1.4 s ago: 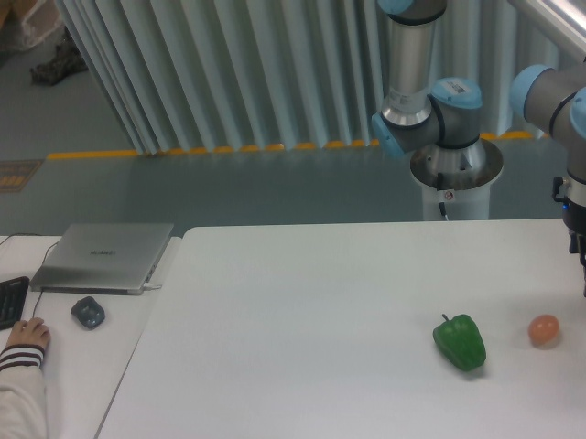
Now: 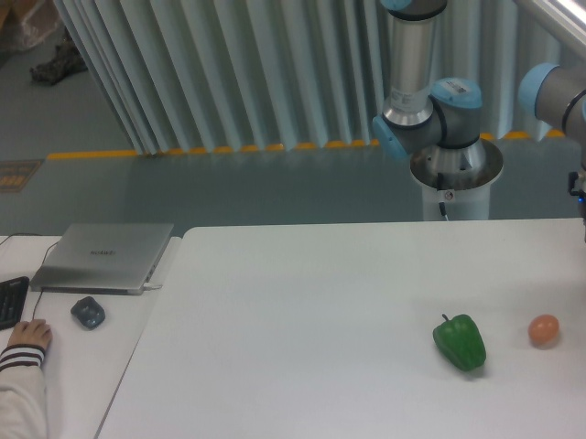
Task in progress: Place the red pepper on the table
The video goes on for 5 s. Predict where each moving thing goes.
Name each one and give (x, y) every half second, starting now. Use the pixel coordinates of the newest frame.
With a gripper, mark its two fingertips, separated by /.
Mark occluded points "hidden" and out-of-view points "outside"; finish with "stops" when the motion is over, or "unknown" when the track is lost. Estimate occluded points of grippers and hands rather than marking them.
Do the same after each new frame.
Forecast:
gripper: outside outside outside outside outside outside outside outside outside outside (535, 313)/(525, 299)

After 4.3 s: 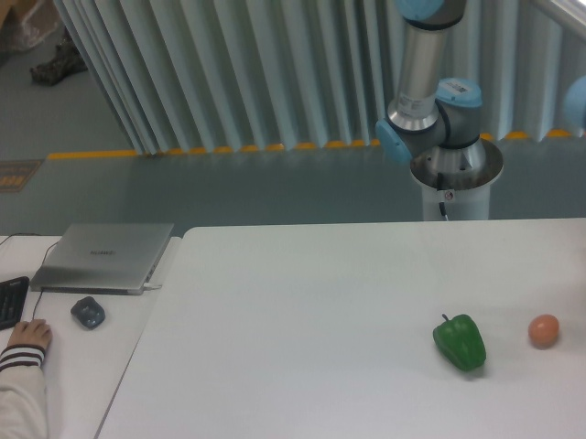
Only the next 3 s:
red bell pepper: hidden hidden hidden (514, 347) (521, 360) (528, 373) (535, 386)
gripper: outside (558, 300)/(548, 286) (520, 330)/(509, 316) (529, 344)/(509, 318) (533, 347)/(505, 311) (558, 330)/(526, 295) (578, 296)/(558, 255)

